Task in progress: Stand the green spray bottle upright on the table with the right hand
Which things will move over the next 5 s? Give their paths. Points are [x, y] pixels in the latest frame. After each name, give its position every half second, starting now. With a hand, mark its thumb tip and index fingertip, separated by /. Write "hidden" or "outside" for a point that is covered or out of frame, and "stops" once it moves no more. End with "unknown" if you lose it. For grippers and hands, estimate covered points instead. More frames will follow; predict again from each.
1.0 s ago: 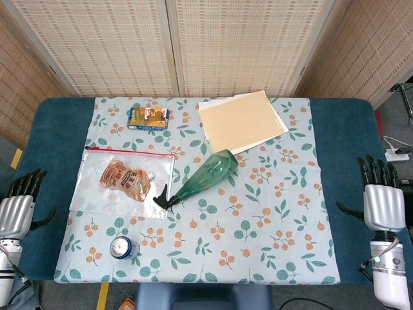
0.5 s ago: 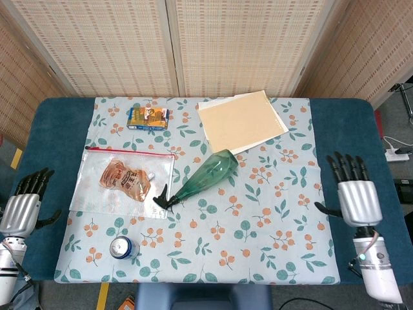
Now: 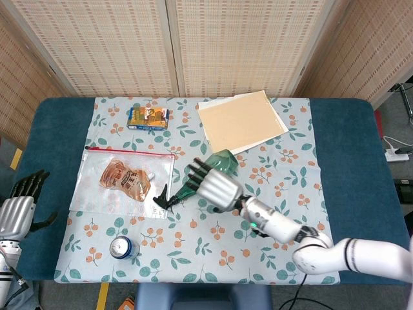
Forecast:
green spray bottle: [203, 178] [203, 178] [203, 178] [205, 178] [203, 180] [198, 176] [207, 178] [217, 184] [222, 192] [222, 194] [223, 196]
left robot hand: [56, 212]/[49, 172] [50, 214]/[41, 174] [49, 216]/[42, 176] [49, 216]/[42, 176] [50, 216]/[42, 177] [51, 217]/[45, 177] stops
right robot hand: [199, 201]/[186, 183] [174, 208]/[159, 196] [178, 203]/[170, 186] [182, 201]/[175, 177] [181, 201]/[175, 179] [180, 194]/[171, 171] [193, 188]/[196, 166] [208, 189]/[219, 167] [215, 197]/[225, 175] [216, 200]/[225, 178] [218, 202]/[227, 179]

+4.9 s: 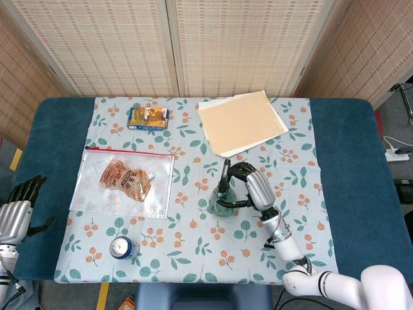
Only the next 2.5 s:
right robot hand: [217, 201]/[227, 179] [218, 203]/[227, 179] [221, 205]/[229, 178] [223, 204]/[228, 174] [224, 211]/[227, 171] [239, 215]/[236, 170]

